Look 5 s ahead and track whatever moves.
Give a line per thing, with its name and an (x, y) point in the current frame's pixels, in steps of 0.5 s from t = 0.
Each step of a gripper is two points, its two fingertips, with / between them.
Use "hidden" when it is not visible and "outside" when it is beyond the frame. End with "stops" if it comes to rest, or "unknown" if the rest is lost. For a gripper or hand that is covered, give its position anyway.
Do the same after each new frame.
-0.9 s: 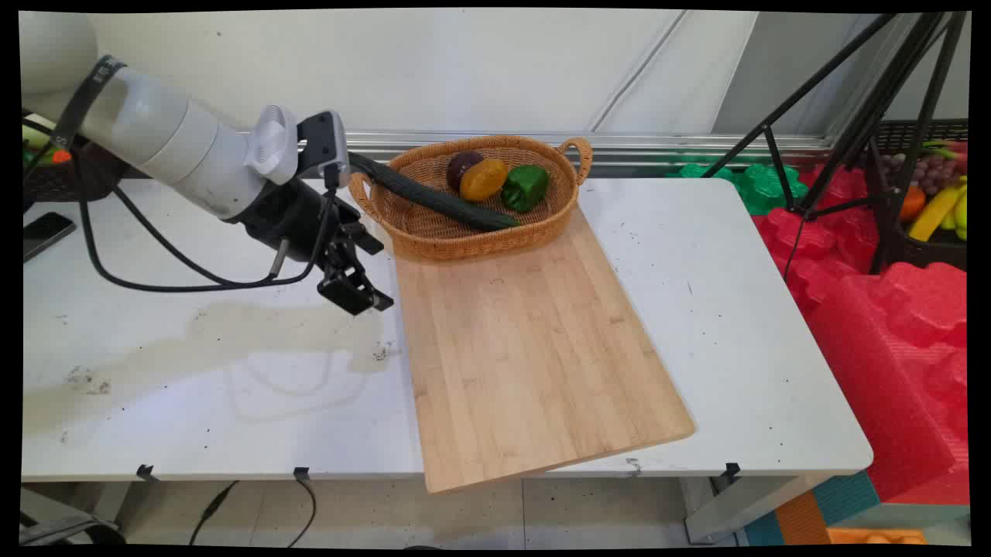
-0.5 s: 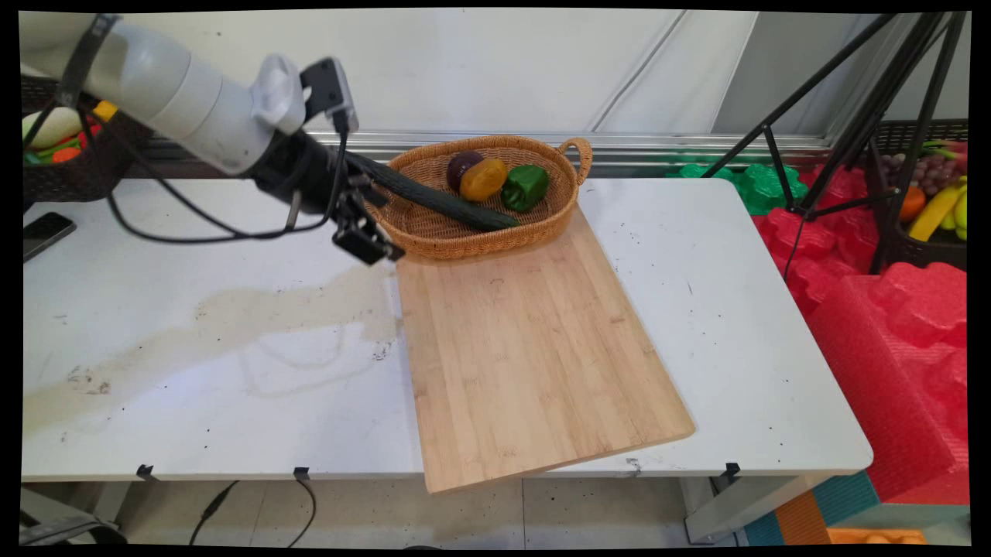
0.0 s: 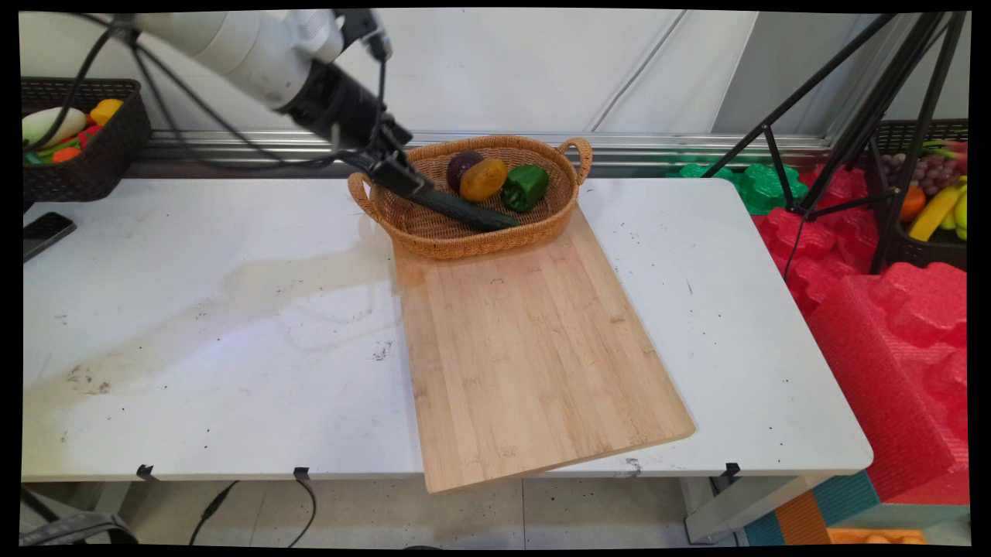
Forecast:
yellow potato: (483, 179) (483, 179) (483, 179) (483, 179) (483, 178) (482, 165) (480, 152) (495, 150) (522, 184) (540, 224) (559, 256)
black robot gripper: (424, 189)/(409, 138) (449, 151)/(432, 149) (465, 162)/(445, 156) (480, 177)/(458, 163) (494, 188)/(469, 167) (495, 174)/(468, 153) (497, 159)/(468, 140) (513, 156)/(482, 137) (543, 191)/(509, 171) (560, 231)/(528, 213) (577, 265)/(546, 245)

